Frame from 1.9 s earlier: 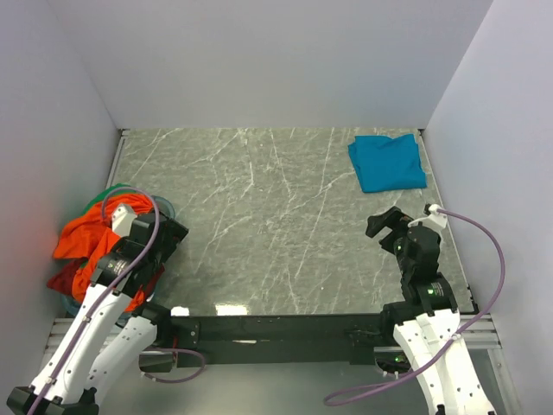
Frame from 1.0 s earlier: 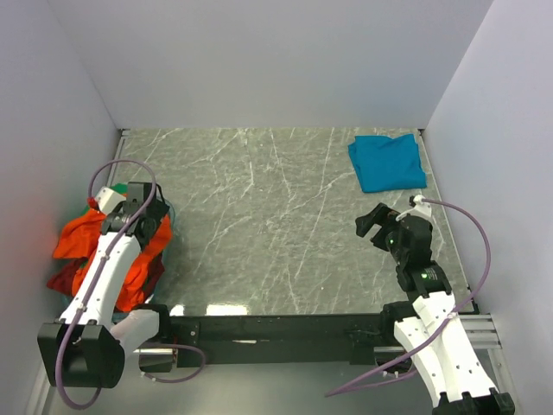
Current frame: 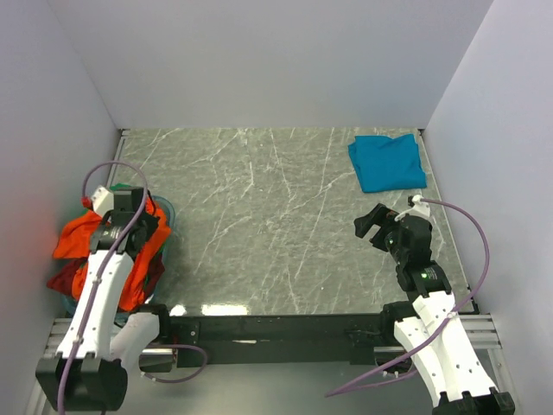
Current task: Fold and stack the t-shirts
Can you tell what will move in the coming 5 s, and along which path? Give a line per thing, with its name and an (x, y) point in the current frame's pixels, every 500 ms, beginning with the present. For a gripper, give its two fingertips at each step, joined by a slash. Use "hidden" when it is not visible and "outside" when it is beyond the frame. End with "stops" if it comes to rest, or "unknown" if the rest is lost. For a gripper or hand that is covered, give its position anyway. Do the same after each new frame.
orange t-shirt: (112, 246) (173, 216) (233, 201) (267, 224) (281, 235) (281, 235) (281, 235) (280, 234) (276, 229) (269, 203) (273, 191)
robot's left gripper: (149, 224)/(149, 224) (157, 167)/(157, 167) (239, 143)/(240, 143) (276, 164)/(276, 164) (214, 202)/(242, 190) (198, 251)/(223, 235) (210, 252)/(229, 239) (217, 243)/(231, 233) (232, 224)/(232, 224) (203, 179)/(204, 179) (166, 138)/(166, 138)
robot's right gripper: (356, 220)/(380, 230) (355, 217)/(378, 227) (356, 216)/(379, 226) (361, 215)/(384, 226) (354, 220)/(378, 230) (318, 257)/(341, 260) (312, 267)/(332, 269) (324, 265)/(325, 265) (330, 249)/(330, 249) (364, 193)/(364, 193) (416, 162)/(416, 162)

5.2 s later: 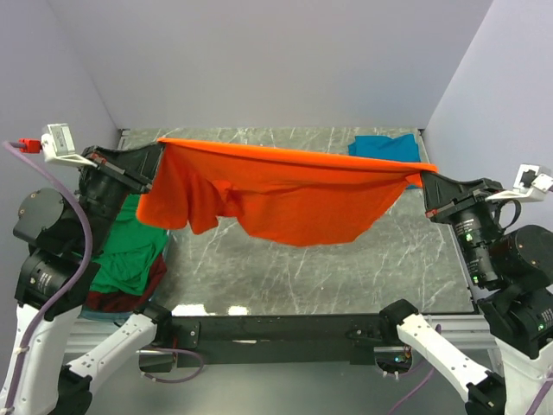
orange t-shirt: (276, 190) (281, 227) (285, 234) (286, 235) (286, 235) (286, 235) (287, 234) (269, 207) (255, 215) (265, 156) (277, 93)
robot's left gripper: (162, 139)/(162, 139) (220, 162)/(222, 161) (220, 192)/(245, 181) (216, 231)/(236, 221) (220, 234)/(230, 229) (224, 231)/(224, 231) (216, 204)/(216, 204) (166, 150)/(166, 150) (81, 121)/(81, 121) (172, 81)/(172, 81) (141, 21)/(142, 21)
robot's right gripper: (423, 166)/(423, 166) (378, 185)/(378, 185) (362, 205)/(362, 205) (359, 213)/(359, 213) (359, 212)/(359, 212) (359, 212)/(359, 212) (368, 202)/(368, 202) (403, 176)/(403, 176) (441, 178)/(441, 178) (393, 144)/(393, 144) (391, 72)/(391, 72)

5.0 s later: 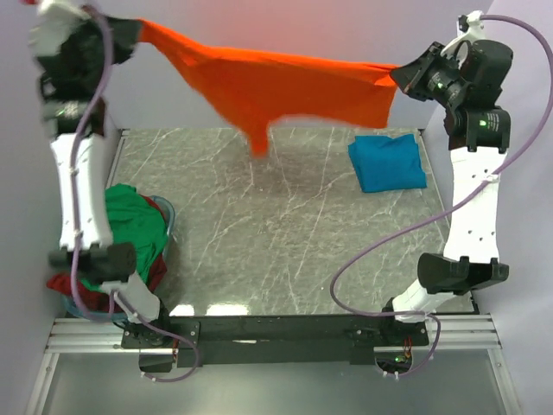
orange t-shirt: (278, 89) (277, 160) (270, 200) (271, 203) (273, 213) stops
robot's left gripper: (141, 21)/(141, 21) (177, 193)/(177, 193) (192, 242)/(192, 242) (185, 252)/(185, 252) (172, 277)/(183, 252) (174, 253)/(189, 227) (206, 239)/(226, 219) (214, 216)/(236, 199) (222, 153)/(244, 138) (233, 147)/(252, 136) (221, 149)/(241, 137)
robot's right gripper: (391, 72)/(391, 72) (356, 183)/(356, 183) (358, 234)/(358, 234) (370, 236)/(370, 236) (372, 239)/(384, 246) (357, 231)/(380, 240) (335, 229)/(358, 235) (332, 215)/(354, 220) (330, 190)/(354, 195) stops

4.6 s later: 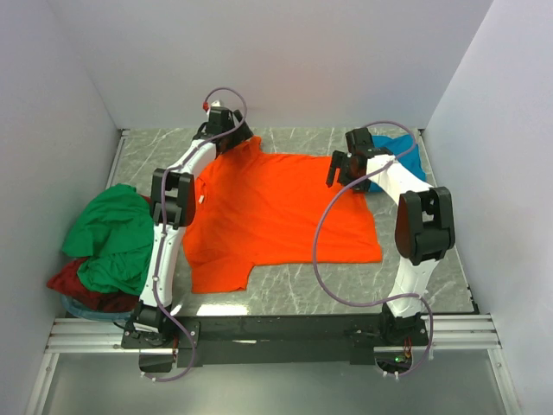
orange t-shirt: (273, 213) (268, 211) (265, 209) (263, 206) stops
robot's left gripper: (233, 146)/(252, 135) (215, 149)/(235, 136) (195, 152)/(213, 138) (196, 156)/(219, 140) (209, 222)/(234, 208) (206, 261)/(229, 244) stops
robot's right gripper: (330, 186)/(353, 191) (331, 188)/(354, 194) (328, 186)/(350, 192) (327, 198)/(350, 203) (344, 233)/(367, 242) (349, 235)/(364, 243) (356, 238)/(356, 238) (353, 226)/(353, 226) (330, 199)/(343, 203) (347, 208)/(358, 212) (346, 213)/(351, 215)

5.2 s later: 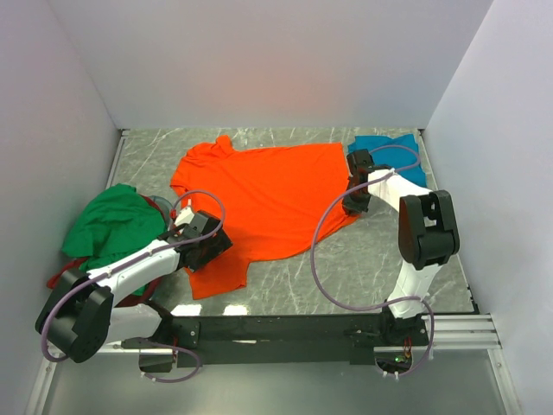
orange t-shirt: (259, 205) (263, 210) (266, 215) (266, 222) (265, 225) (265, 225) (265, 225) (265, 226) (266, 230) (266, 236) (266, 236)
robot's left gripper: (203, 262)/(228, 245) (203, 262)/(227, 246) (200, 270)/(224, 253) (200, 285)/(223, 265) (194, 291)/(218, 269) (207, 246)/(232, 228) (204, 207)/(227, 190) (211, 219)/(234, 204) (210, 236)/(233, 220) (205, 211)/(229, 194) (200, 157)/(224, 143)
robot's right gripper: (348, 213)/(349, 214) (360, 224)/(361, 224) (372, 261)/(373, 262) (374, 267)/(377, 268) (372, 259)/(383, 268) (353, 225)/(374, 238) (324, 184)/(344, 195) (323, 202)/(343, 213) (328, 219)/(349, 230) (351, 171)/(377, 184) (369, 167)/(394, 182)

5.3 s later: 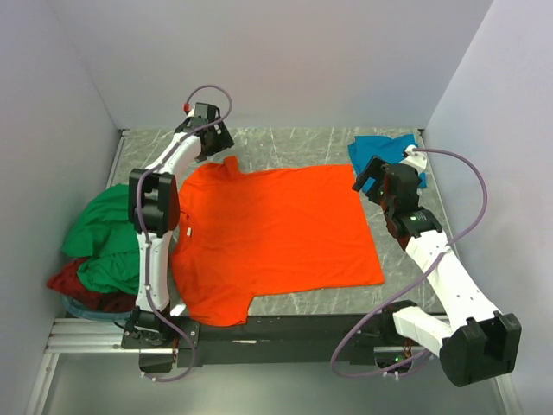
robot's left gripper: (207, 158)/(229, 147) (225, 161)/(228, 160) (227, 158)/(227, 158) (222, 208)/(238, 200) (219, 173)/(246, 161) (229, 169)/(255, 172) (232, 172)/(253, 181) (239, 177)/(250, 182) (243, 184)/(243, 184) (229, 161)/(229, 161) (225, 149)/(225, 149)
robot's right gripper: (359, 176)/(386, 189) (353, 179)/(378, 190) (351, 180)/(375, 190) (349, 181)/(373, 191) (349, 181)/(374, 191) (349, 184)/(374, 194) stops

